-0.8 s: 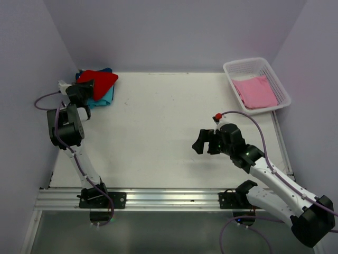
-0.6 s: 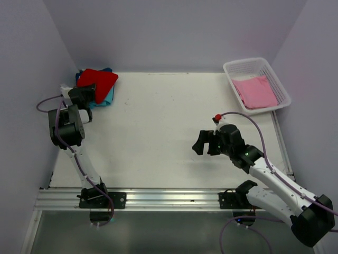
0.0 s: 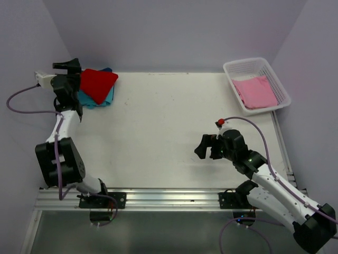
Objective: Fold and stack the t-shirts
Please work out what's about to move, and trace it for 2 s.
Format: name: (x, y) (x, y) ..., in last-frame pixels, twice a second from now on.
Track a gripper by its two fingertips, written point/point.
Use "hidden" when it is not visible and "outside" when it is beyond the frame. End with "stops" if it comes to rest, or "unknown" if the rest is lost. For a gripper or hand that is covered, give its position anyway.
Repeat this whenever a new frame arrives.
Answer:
robot's left gripper: (76, 76)/(76, 60) (83, 59)/(83, 59) (102, 87)/(102, 87) (98, 71)/(99, 65) (147, 93)/(155, 94)
robot's right gripper: (195, 150)/(210, 149) (195, 151)/(209, 150) (196, 152)/(210, 151) (198, 149)/(213, 148) (202, 129)/(220, 130)

